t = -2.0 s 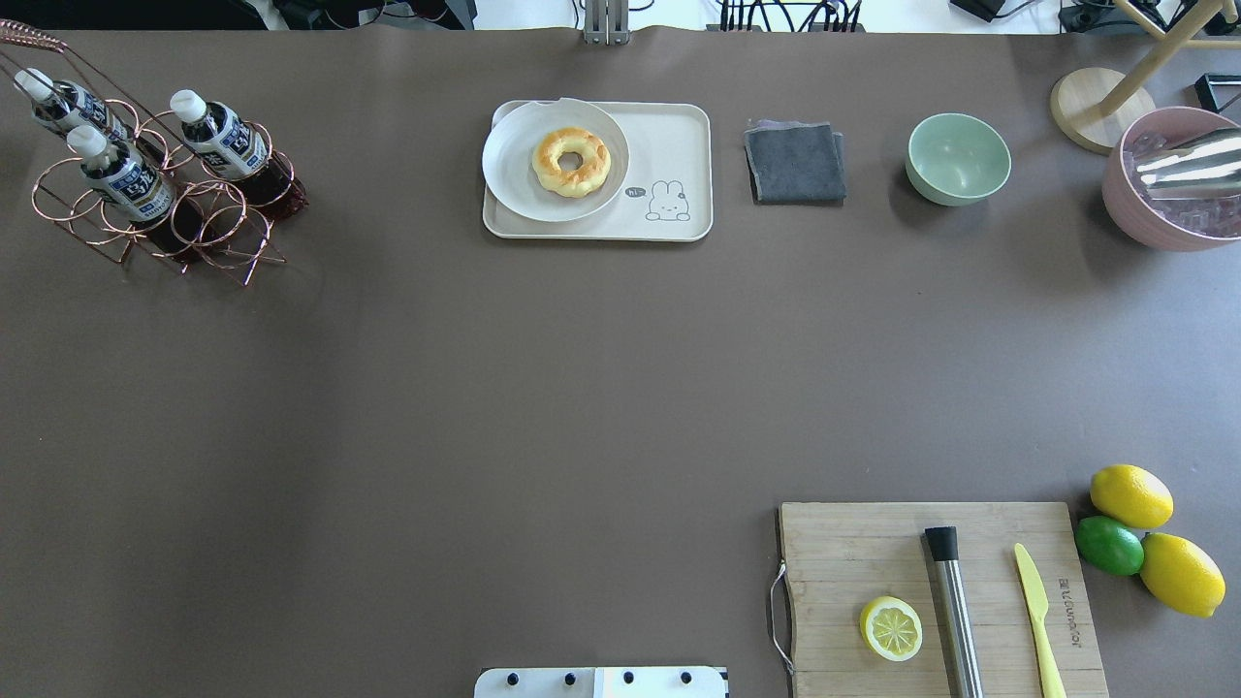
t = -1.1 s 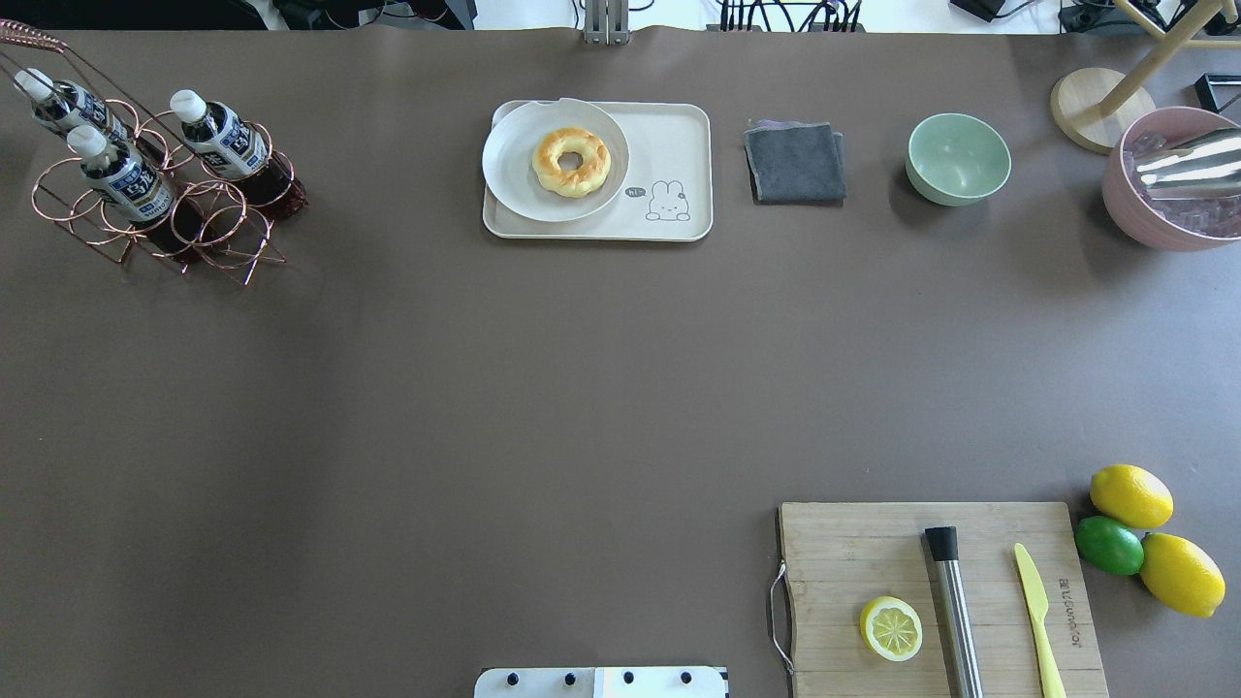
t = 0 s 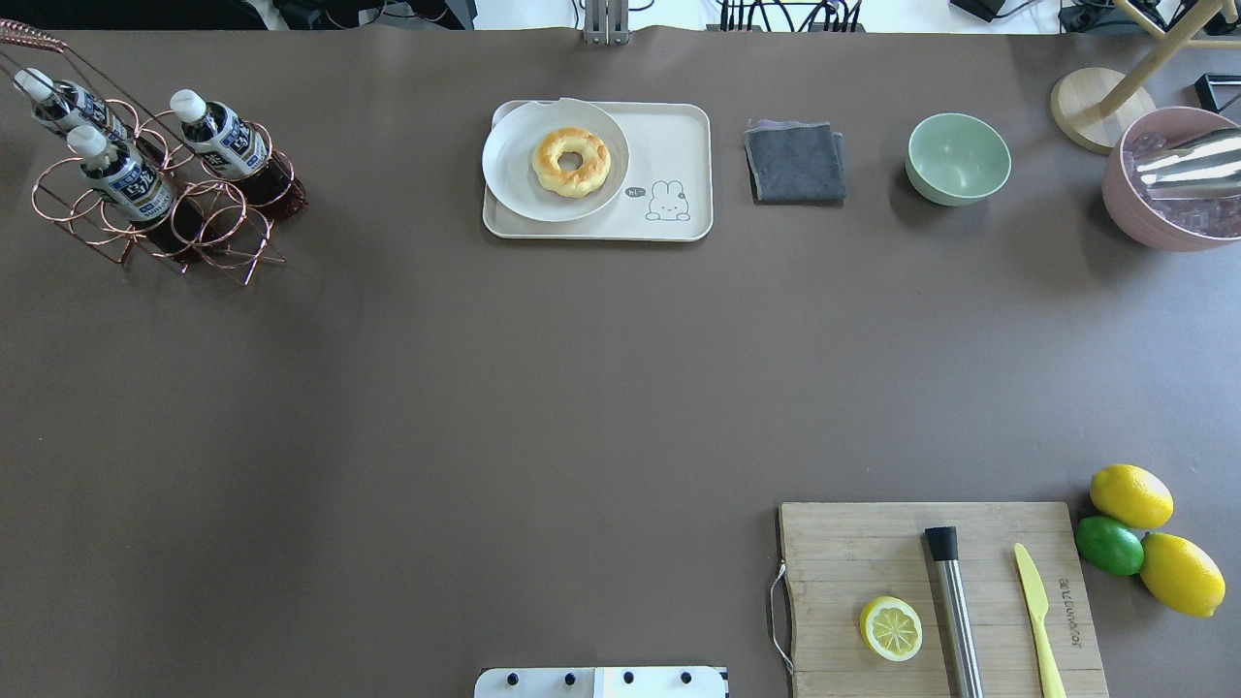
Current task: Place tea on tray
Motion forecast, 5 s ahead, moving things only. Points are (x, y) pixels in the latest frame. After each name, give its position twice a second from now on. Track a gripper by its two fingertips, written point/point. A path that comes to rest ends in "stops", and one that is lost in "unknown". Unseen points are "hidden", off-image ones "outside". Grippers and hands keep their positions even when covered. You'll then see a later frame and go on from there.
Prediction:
robot's left gripper: outside outside outside outside outside outside outside/(0, 187) (8, 162)/(83, 183) (45, 142)/(113, 163) (56, 139)/(118, 158) (59, 139)/(121, 156)

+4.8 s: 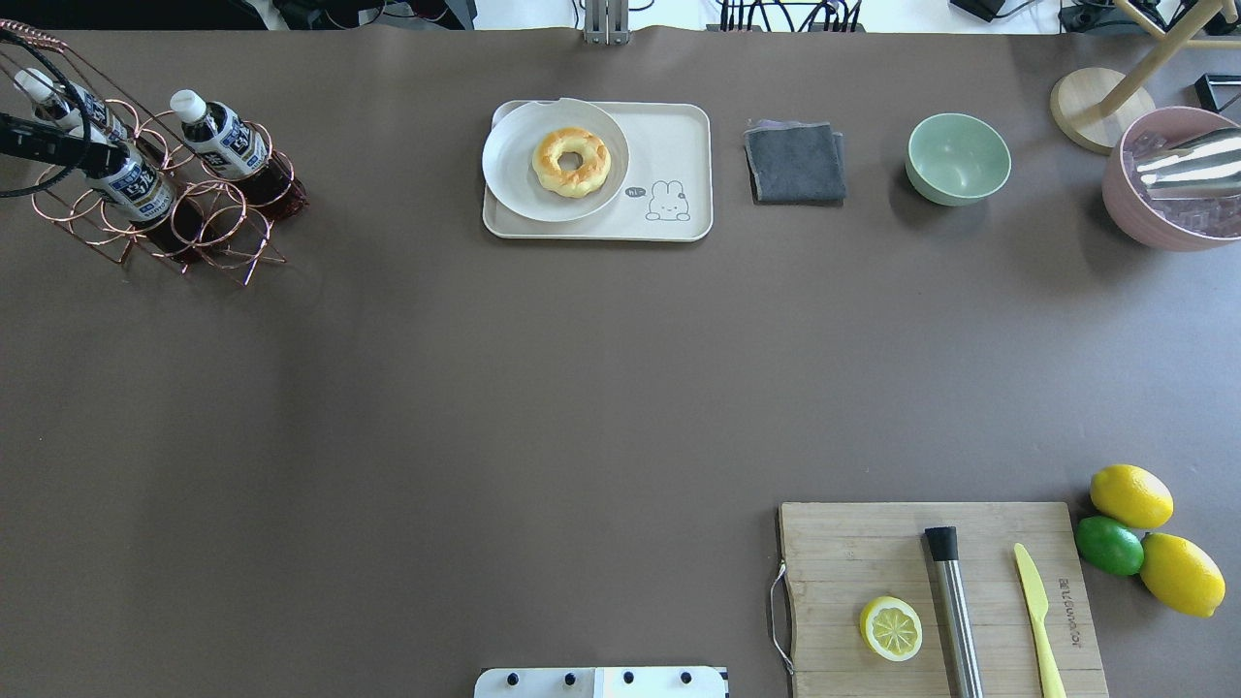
dark tea bottle with white cap: (140, 198) (140, 198) (140, 198) (140, 197) (137, 189) (130, 188) (122, 200) (159, 225) (310, 279) (460, 332) (572, 376)
robot's left gripper: (57, 139)/(119, 158) (65, 138)/(122, 151) (73, 141)/(117, 151) (85, 142)/(111, 148) (50, 106)/(78, 112) outside outside (67, 168)/(96, 171) (249, 239)/(282, 242) (461, 299)/(496, 302) (540, 321)/(575, 323)

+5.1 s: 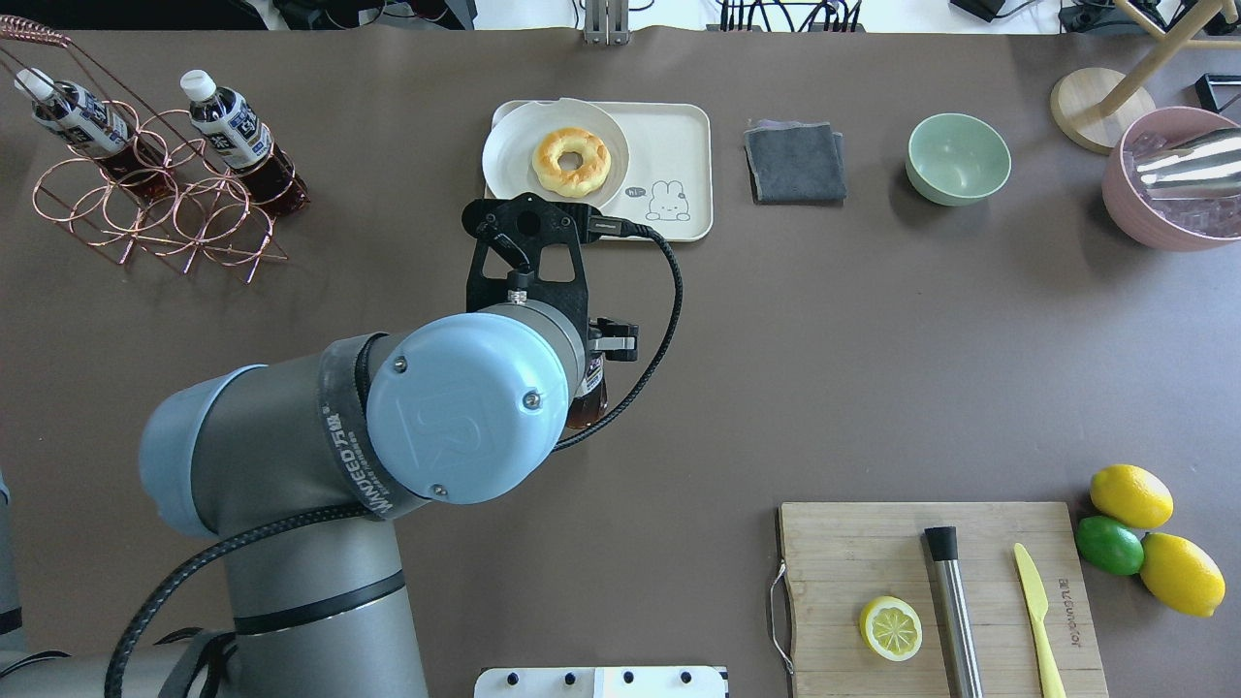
robot's left gripper: (547, 324)/(582, 326) (569, 340)/(603, 342) (573, 347)/(606, 348) (577, 347)/(610, 349) (578, 347)/(610, 349) (574, 347)/(608, 349) (566, 346)/(615, 349) (523, 315)/(602, 319) (334, 244)/(422, 254) (111, 183)/(207, 202) outside/(7, 179)
robot's right gripper: outside outside outside outside outside outside outside outside outside (1185, 282)/outside (986, 300)/(1059, 295)

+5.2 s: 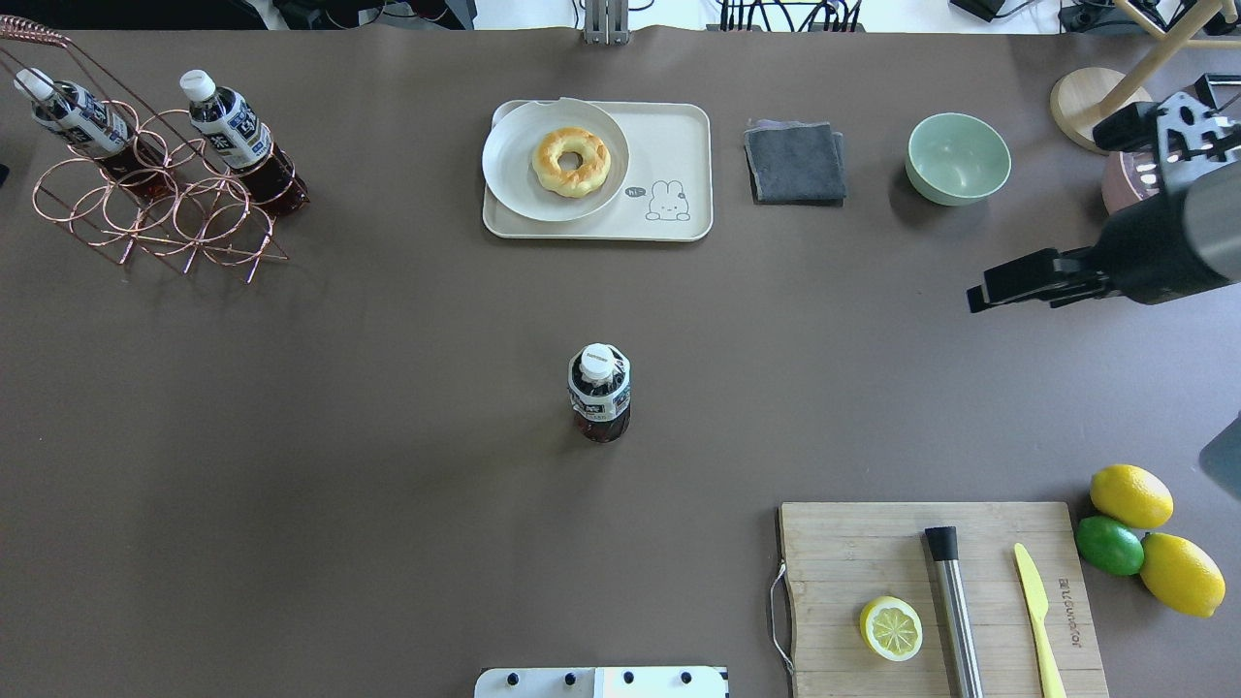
dark tea bottle with white cap: (599, 394) (599, 394) (599, 394) (599, 394) (599, 394) (599, 391) (600, 374) (602, 354) (664, 224) (682, 136) (687, 118)
robot's right gripper: (875, 318)/(953, 317) (642, 374)/(740, 381) (559, 390)/(653, 394) (567, 376)/(655, 374) (562, 368)/(641, 364) (568, 369)/(628, 367) (576, 366)/(609, 365) (604, 287)/(637, 287) (662, 152)/(694, 154) (678, 80)/(707, 83) (676, 64)/(704, 67)

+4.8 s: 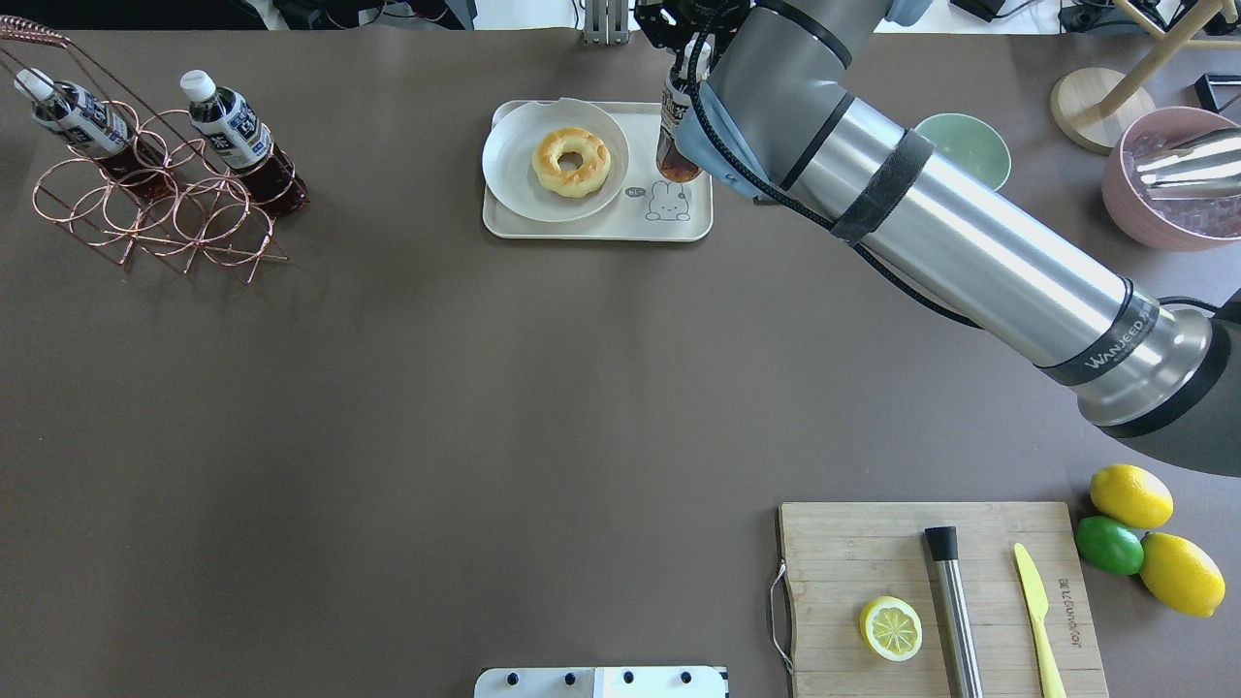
robot's right gripper: (678, 65)/(706, 68) (673, 69)/(701, 72) (676, 78)/(703, 81) (676, 79)/(703, 82) (669, 85)/(696, 87) (646, 71)/(713, 79) (759, 83)/(841, 95) (1025, 117)/(1108, 111) (1238, 188)/outside outside outside

